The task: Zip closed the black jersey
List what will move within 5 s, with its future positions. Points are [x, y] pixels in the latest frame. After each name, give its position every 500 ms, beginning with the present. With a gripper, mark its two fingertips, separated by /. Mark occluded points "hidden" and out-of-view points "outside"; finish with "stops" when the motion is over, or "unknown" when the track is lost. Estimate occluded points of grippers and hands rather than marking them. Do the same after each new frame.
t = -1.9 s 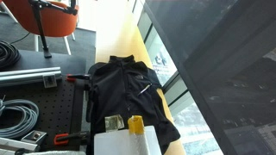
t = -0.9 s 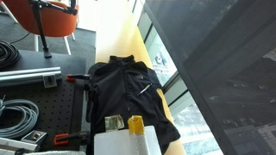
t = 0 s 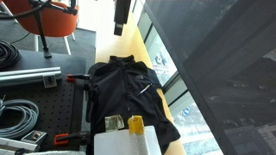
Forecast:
gripper: [118, 36]/[117, 22] [121, 69]/[120, 55] [126, 89]/[123, 74] [130, 100]/[126, 87] [133, 104]/[128, 91] [133, 107]/[128, 94] [132, 109]/[127, 96] [129, 108]/[126, 99] [127, 105]/[127, 103] [127, 104]/[127, 104] [130, 105]/[129, 103]

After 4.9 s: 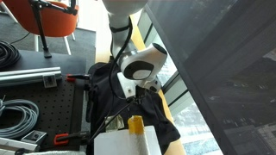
zipper pull: [129, 108] [129, 108] [129, 108] [129, 108] [129, 108] [130, 107] [129, 100] [127, 88] [125, 76] [124, 66] [122, 61]
gripper: [130, 104]/[129, 103] [133, 108]/[129, 99] [133, 109]/[127, 96] [131, 109]/[127, 100] [130, 106]/[129, 104] [131, 104]/[130, 103] [130, 97]/[130, 97] [129, 86]/[128, 85] [127, 74]/[126, 73] [126, 64]/[125, 63] [124, 59]/[123, 59]

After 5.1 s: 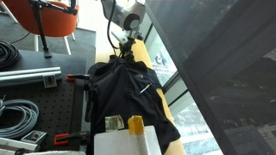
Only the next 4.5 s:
gripper: [123, 59]/[123, 58] [122, 55]/[122, 55] [122, 55]/[121, 55] [122, 55]/[122, 55] [125, 57]/[124, 56] [122, 66]/[122, 65] [130, 65]/[127, 60] [141, 57]/[133, 48] [142, 72]/[134, 59] [147, 72]/[138, 56]

